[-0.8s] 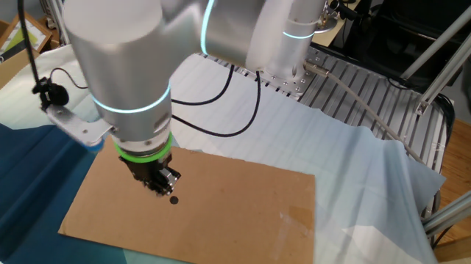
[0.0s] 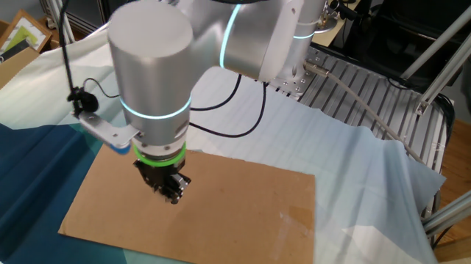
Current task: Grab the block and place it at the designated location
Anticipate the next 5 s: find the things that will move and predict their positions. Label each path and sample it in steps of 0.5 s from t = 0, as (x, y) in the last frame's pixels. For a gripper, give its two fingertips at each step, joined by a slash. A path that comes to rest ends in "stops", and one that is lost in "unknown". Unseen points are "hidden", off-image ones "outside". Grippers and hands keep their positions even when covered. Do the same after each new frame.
small wooden block: (166, 195) (169, 197) (170, 200) (170, 204) (169, 205) (169, 205) (172, 201) stops
gripper: (165, 203)/(156, 197) (168, 205)/(159, 199) (170, 209)/(161, 202) (170, 213)/(161, 207) (168, 215)/(160, 208) (171, 209)/(163, 203) (171, 210)/(163, 204) (171, 211)/(163, 204) (172, 212)/(162, 201) (184, 205)/(159, 180) (183, 197)/(164, 177)

